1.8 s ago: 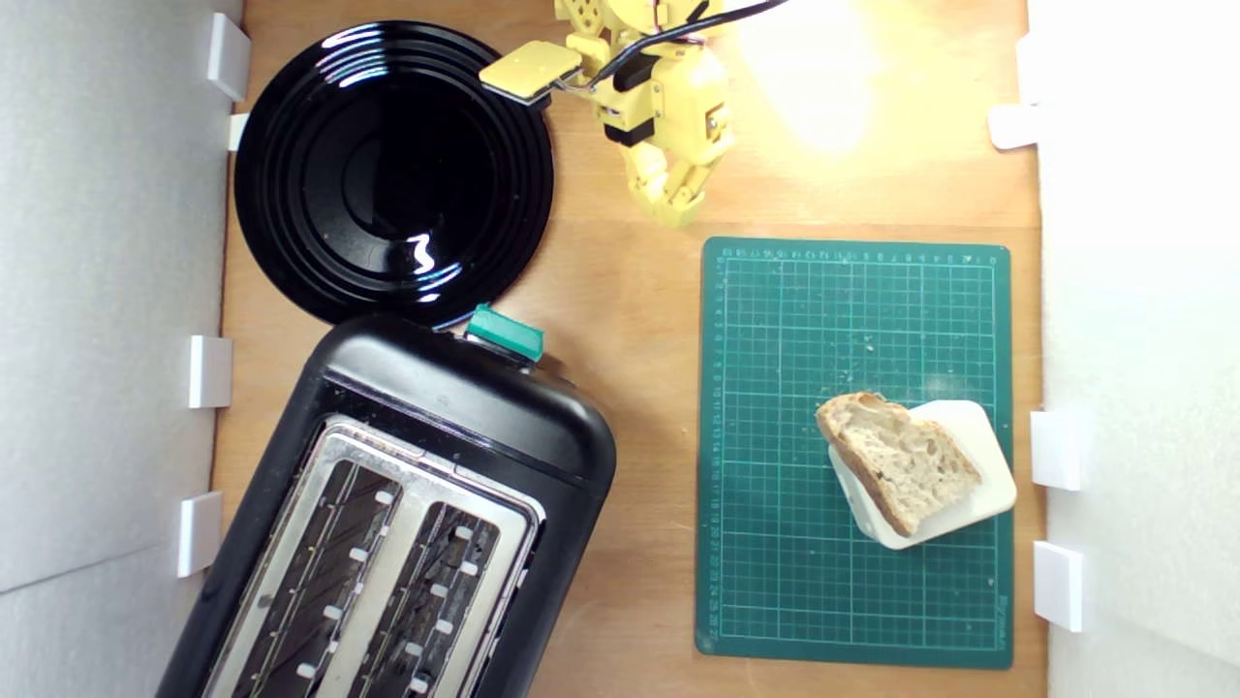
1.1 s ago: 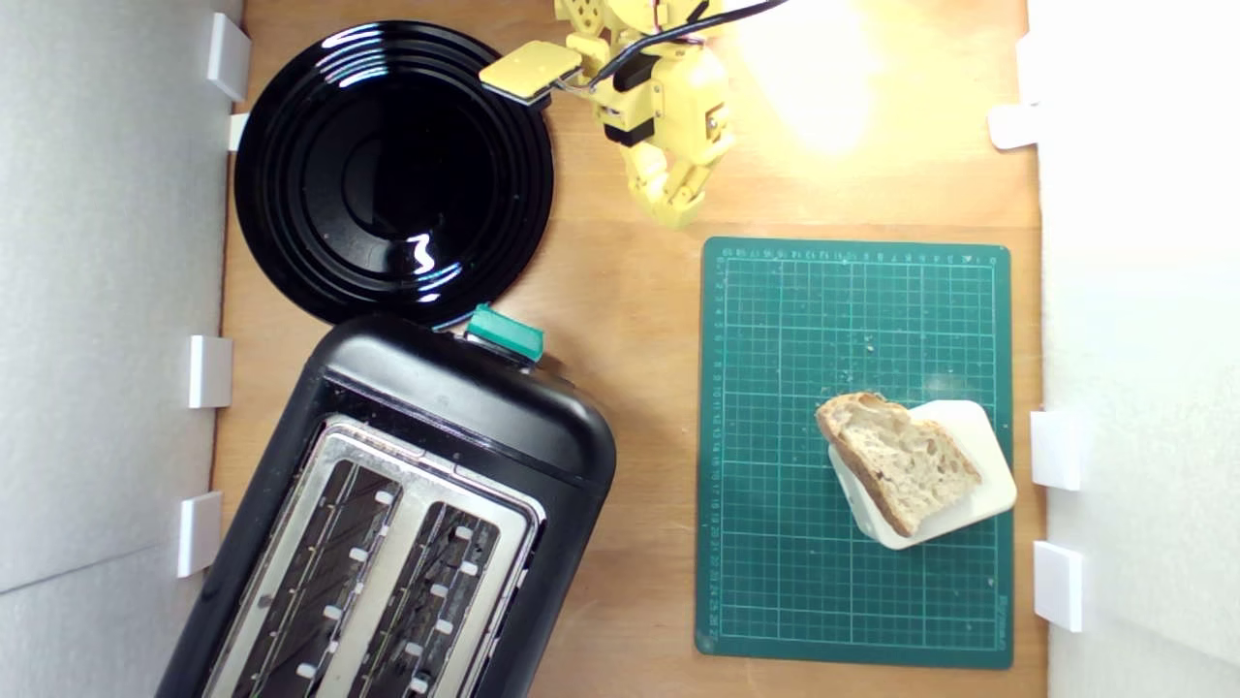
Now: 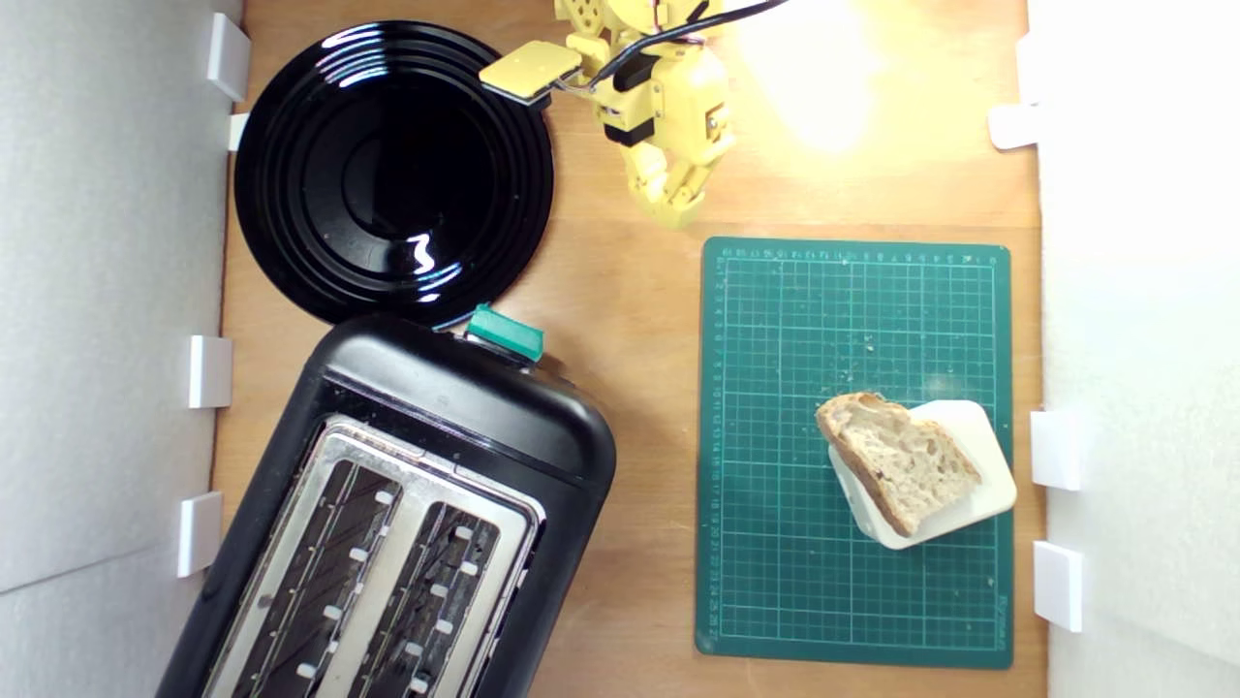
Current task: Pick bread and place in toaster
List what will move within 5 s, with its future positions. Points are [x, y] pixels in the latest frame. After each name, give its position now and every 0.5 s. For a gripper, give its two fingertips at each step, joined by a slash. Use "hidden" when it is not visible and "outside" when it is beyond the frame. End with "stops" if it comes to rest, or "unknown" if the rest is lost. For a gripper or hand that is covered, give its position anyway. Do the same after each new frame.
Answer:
yellow gripper: [661, 217]/[674, 221] [661, 217]/[674, 221] [666, 223]/[680, 227] [672, 229]/[686, 233] [678, 235]/[692, 239] [691, 282]/[706, 286] [710, 329]/[723, 333] [745, 337]/[764, 344] [757, 337]/[790, 349] [770, 337]/[816, 355] [780, 339]/[836, 360]

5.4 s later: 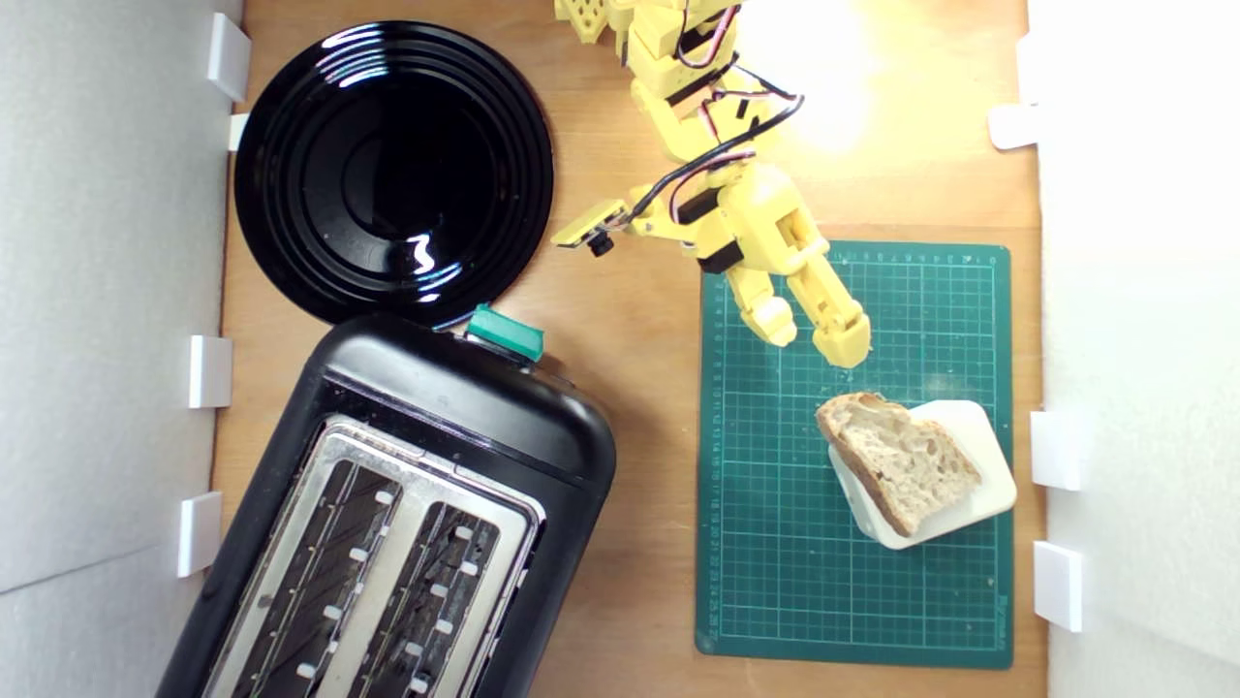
slice of bread: [899, 461] [899, 461] [899, 461] [899, 461] [899, 461] [899, 461] [899, 461] [901, 463] [906, 475] [923, 495] [923, 491]
yellow gripper: [787, 341]/[847, 363] [791, 360]/[850, 381] [783, 372]/[843, 397] [794, 383]/[857, 410] [806, 395]/[872, 422] [820, 407]/[889, 434] [831, 421]/[905, 448] [835, 424]/[891, 446] [844, 432]/[889, 449] [859, 442]/[909, 461] [848, 429]/[912, 445]

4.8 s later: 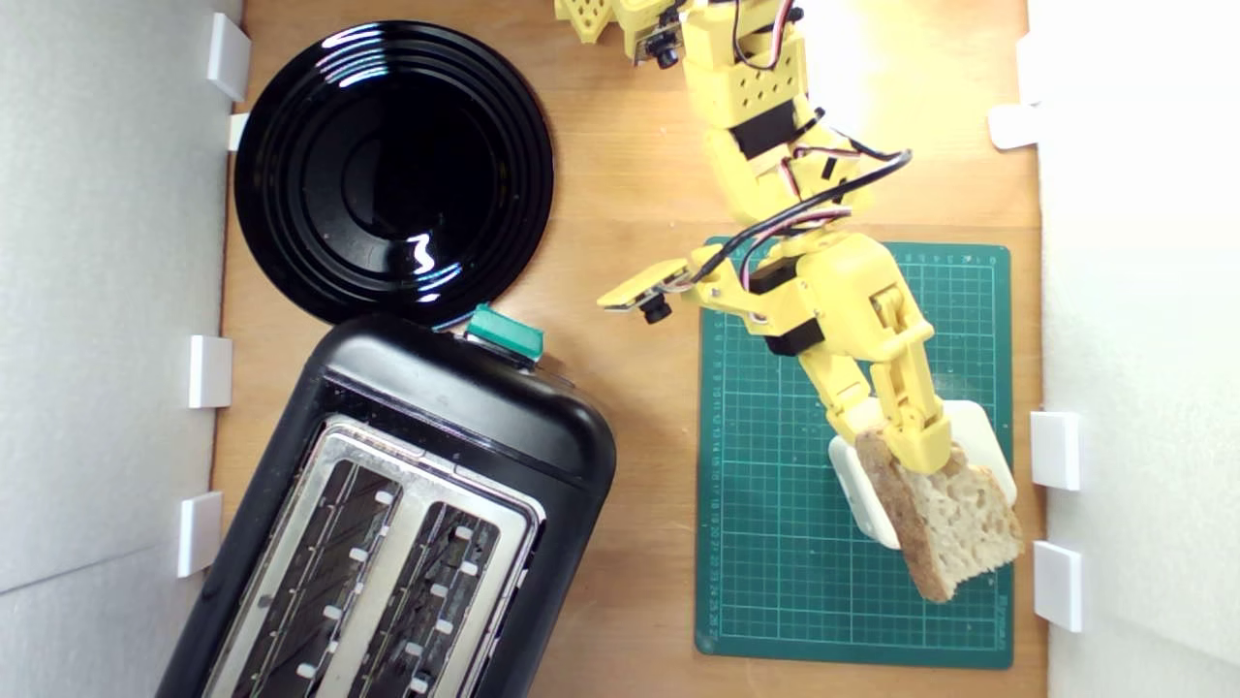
slice of bread: [938, 508] [901, 464] [864, 421] [706, 376] [544, 351] [407, 356] [358, 371] [329, 408] [329, 417] [333, 421] [335, 448]
yellow gripper: [870, 448]/[924, 471] [816, 401]/[894, 405] [761, 355]/[864, 339] [620, 302]/[742, 299] [476, 267]/[602, 283] [357, 271]/[465, 307] [315, 292]/[410, 334] [290, 326]/[386, 369] [289, 337]/[386, 380] [291, 343]/[387, 386] [289, 374]/[384, 415]

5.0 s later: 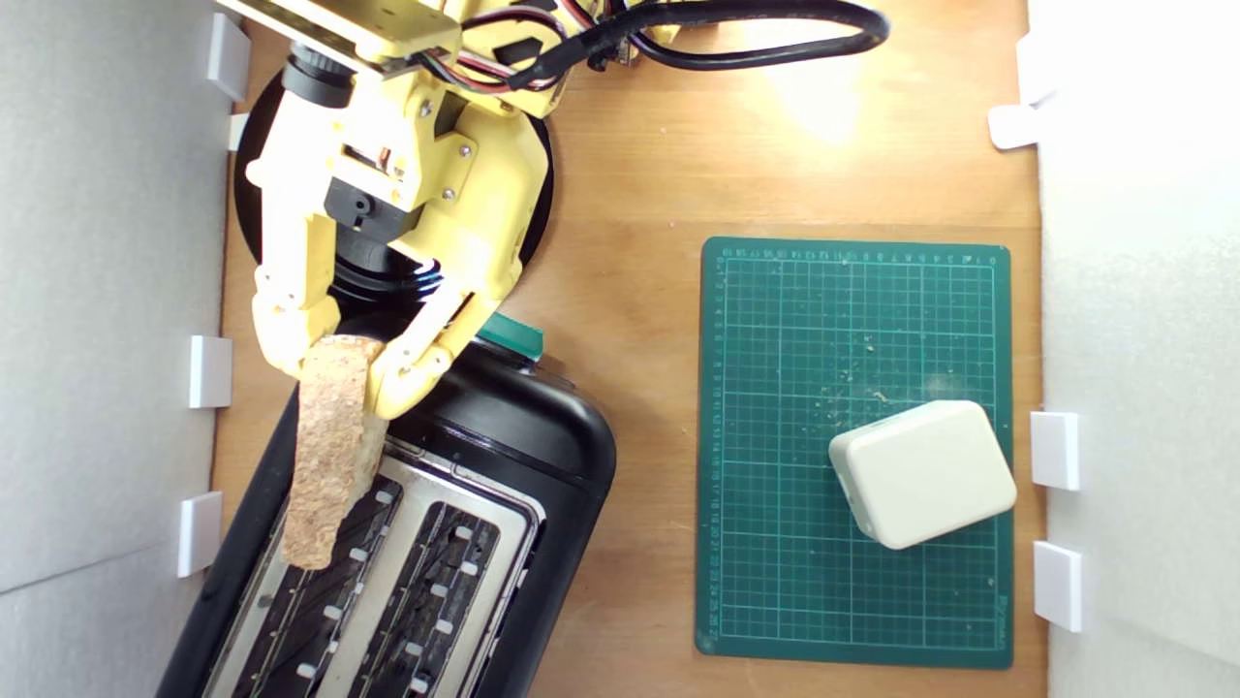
slice of bread: [335, 448] [335, 486] [335, 524] [335, 554] [333, 551] [342, 554] stops
yellow gripper: [289, 374]/[384, 415] [290, 416]/[382, 456] [291, 459]/[379, 497] [288, 490]/[377, 530] [263, 478]/[371, 534] [293, 480]/[424, 540] [349, 403]/[515, 452] [440, 302]/[617, 341] [668, 247]/[789, 243] [736, 234]/[768, 238] [725, 216]/[744, 221]

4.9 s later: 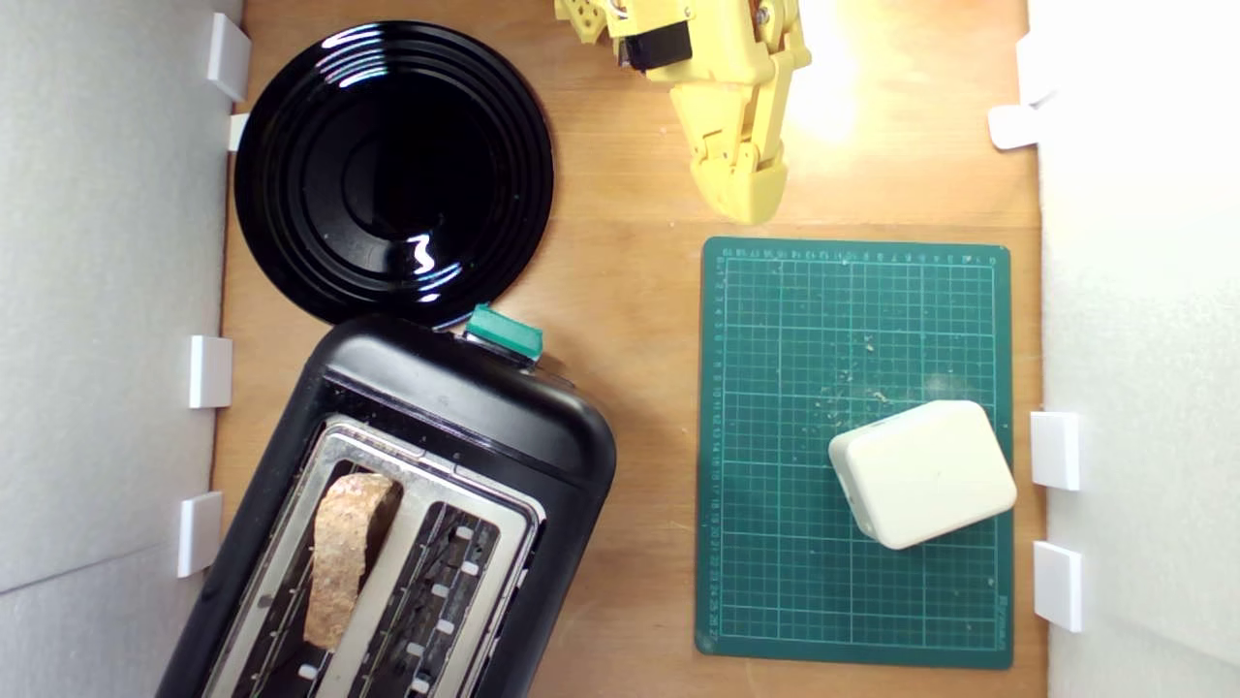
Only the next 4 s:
yellow gripper: [728, 217]/[748, 223] [713, 209]/[730, 215] [702, 215]/[718, 221] [697, 215]/[712, 221] [691, 225]/[705, 230] stops

